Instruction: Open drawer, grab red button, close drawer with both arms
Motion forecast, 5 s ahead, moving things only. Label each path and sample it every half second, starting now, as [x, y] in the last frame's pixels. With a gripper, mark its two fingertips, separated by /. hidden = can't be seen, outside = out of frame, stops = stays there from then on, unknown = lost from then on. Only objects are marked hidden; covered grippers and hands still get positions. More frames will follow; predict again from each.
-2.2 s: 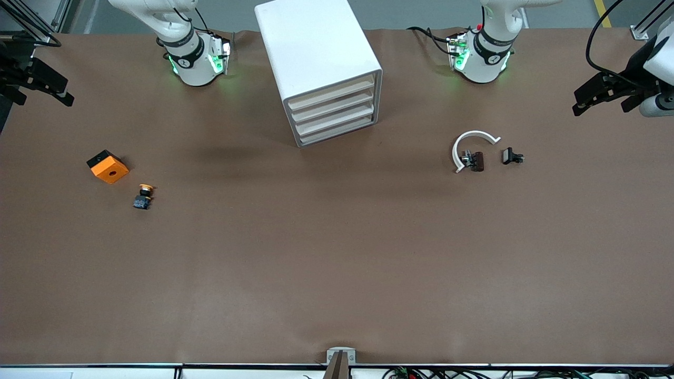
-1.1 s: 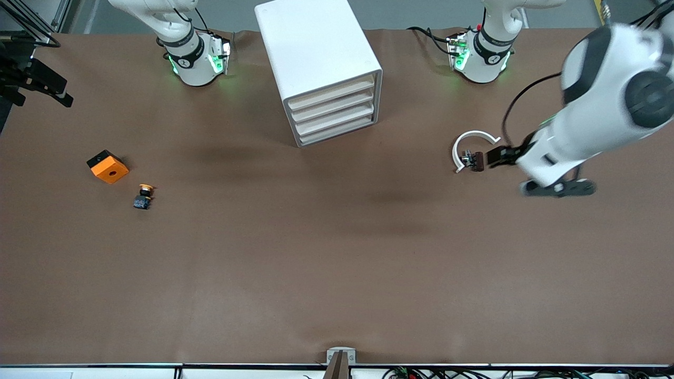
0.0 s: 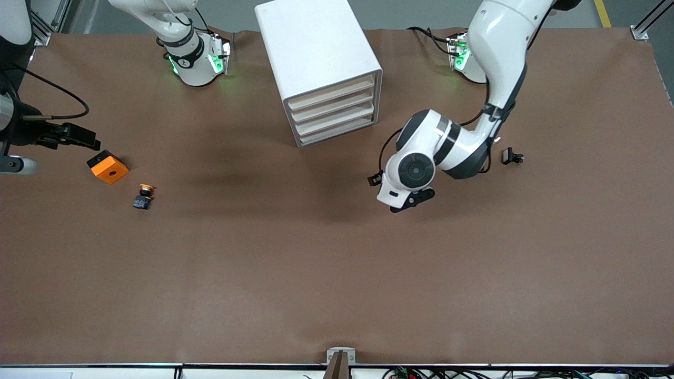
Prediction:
robot's left gripper: [379, 178]/[405, 167] [373, 175]/[384, 150] [391, 165]/[392, 138] [376, 162]/[376, 134] [357, 153]/[360, 126] [343, 148]/[348, 122] [338, 142]/[339, 118] [334, 127]/[333, 109] [333, 118]/[331, 104] [330, 108]/[330, 105] [333, 114]/[333, 111]

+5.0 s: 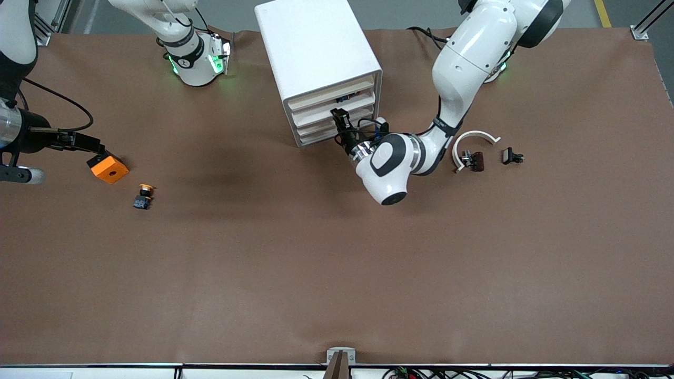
white drawer: [324, 77] [332, 96] [337, 108] [341, 116] [344, 123] [345, 128] stops
red push button: [349, 94] [357, 110] [362, 121] [366, 129] [370, 134] [371, 139] stops
robot's left gripper: [332, 112]/[332, 109] [341, 129]/[340, 126] [348, 145]/[347, 142] [352, 152]/[352, 149] [357, 158]/[356, 155] [361, 167]/[360, 160] [372, 185]/[372, 161] [402, 198]/[409, 165] [451, 211]/[464, 178] [500, 217]/[524, 191] [534, 205]/[571, 189]
robot's right gripper: [65, 146]/[102, 150] [63, 146]/[101, 150] [73, 144]/[109, 155] [147, 132]/[176, 155] [224, 118]/[247, 145] [286, 115]/[303, 143] [319, 123]/[332, 151] [340, 131]/[352, 159] [357, 132]/[371, 157] [361, 133]/[374, 155] [365, 141]/[371, 151]

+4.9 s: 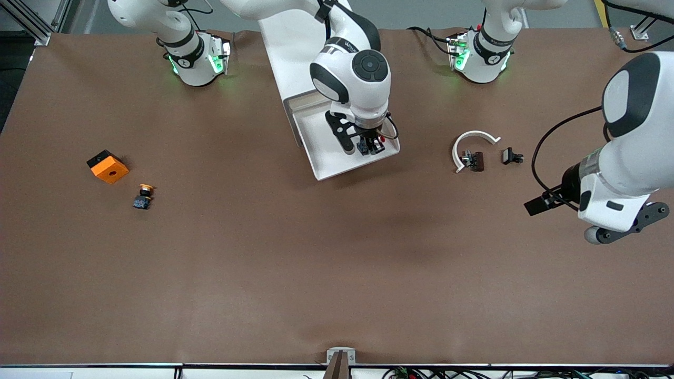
red push button: [371, 143] [366, 148] [320, 158] [275, 168] [232, 178] [200, 185] [184, 191] [174, 197] stops
robot's left gripper: [529, 209]/[564, 191] [572, 182]/[614, 170] [583, 148]/[626, 137] [568, 127]/[611, 119] [568, 123]/[613, 118] [580, 126]/[624, 119] [580, 134]/[624, 127] [583, 134]/[627, 128] [580, 135]/[624, 128] [563, 141]/[606, 137] [513, 165]/[553, 166]
robot's right gripper: [364, 140]/[371, 151] [364, 144]/[371, 155] [328, 159]/[340, 166] [264, 173]/[278, 176] [217, 180]/[231, 181] [194, 188]/[207, 190] [167, 196]/[178, 198] [165, 202]/[176, 204] [166, 202]/[176, 204] [167, 202]/[178, 204] [158, 201]/[180, 206]

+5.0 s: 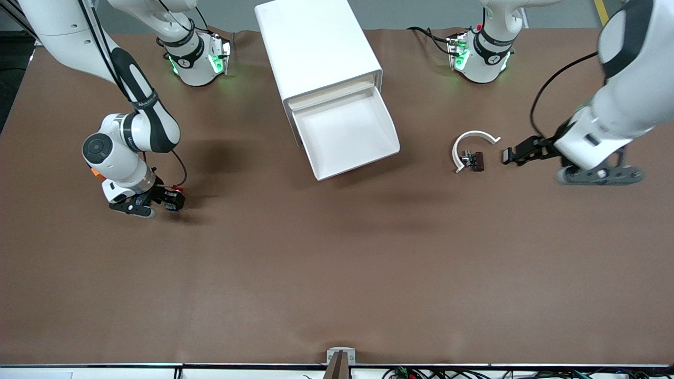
white drawer: [345, 130] [345, 130] [345, 130] [345, 130] [345, 128] [343, 125] [339, 116] [331, 96] [325, 81] [323, 73] [322, 72]
robot's left gripper: [518, 163]/[558, 164] [464, 180]/[501, 181] [426, 197]/[460, 198] [391, 203]/[422, 201] [367, 192]/[397, 188] [354, 177]/[383, 173] [342, 163]/[370, 159] [331, 144]/[358, 140] [326, 126]/[353, 121] [325, 118]/[351, 113] [327, 147]/[355, 138]
robot's right gripper: [159, 201]/[180, 206] [137, 192]/[165, 198] [114, 170]/[146, 176] [80, 152]/[118, 154] [48, 146]/[88, 148] [44, 138]/[84, 140] [35, 138]/[77, 140] [33, 136]/[75, 138] [32, 124]/[76, 125] [17, 106]/[62, 108] [15, 111]/[59, 113]

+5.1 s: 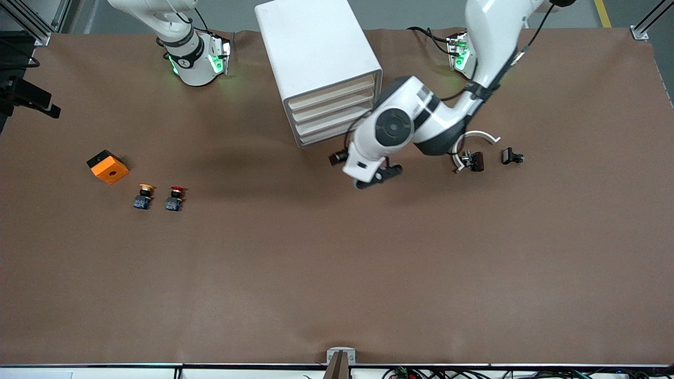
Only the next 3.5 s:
robot's left gripper: [339, 161]/[366, 150] [407, 208]/[436, 193] [470, 217]/[500, 202] [524, 192]/[562, 179] [558, 158]/[600, 149] [575, 133]/[617, 126] [570, 126]/[613, 120] [566, 128]/[610, 123]
robot's right gripper: [14, 112]/[58, 114] [11, 115]/[55, 117] [17, 115]/[61, 116] [24, 110]/[68, 109] [25, 106]/[68, 106] [31, 102]/[74, 102] stops

